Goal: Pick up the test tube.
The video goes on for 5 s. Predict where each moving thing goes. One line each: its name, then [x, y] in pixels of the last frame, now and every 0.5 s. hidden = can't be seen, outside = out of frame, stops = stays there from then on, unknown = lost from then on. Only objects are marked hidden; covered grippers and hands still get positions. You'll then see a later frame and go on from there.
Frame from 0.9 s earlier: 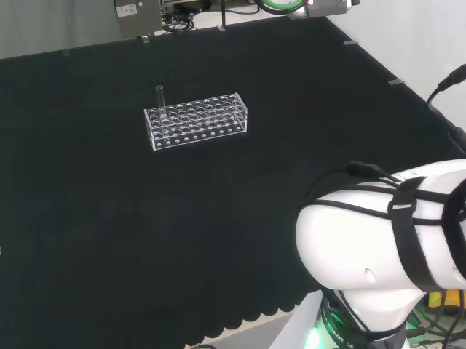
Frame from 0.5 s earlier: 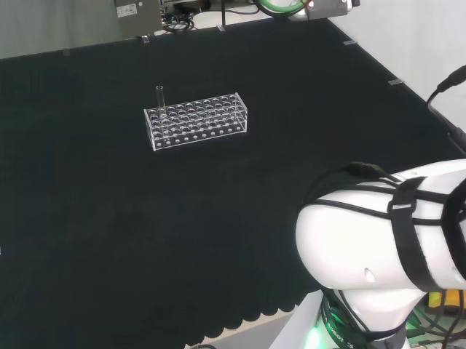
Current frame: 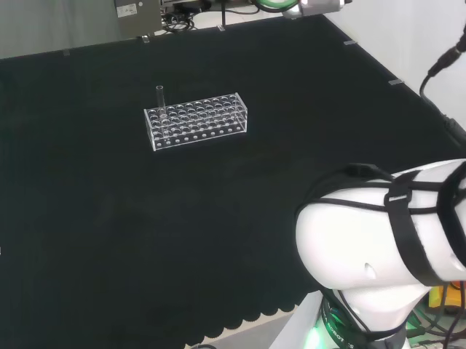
robot's hand: outside outside outside outside [169, 27] [166, 43] [161, 59] [154, 72] [157, 82] [156, 88] [158, 92]

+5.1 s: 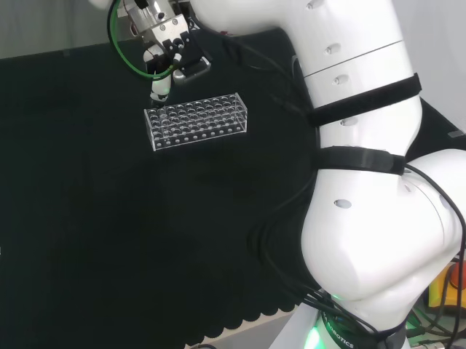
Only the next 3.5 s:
clear glass test tube: [163, 113] [163, 113] [163, 113] [163, 113] [162, 113] [166, 98] [171, 79] [174, 68]
robot's hand: [159, 93] [161, 95] [160, 96] [154, 96] [149, 98] [147, 83] [150, 64] [153, 37]

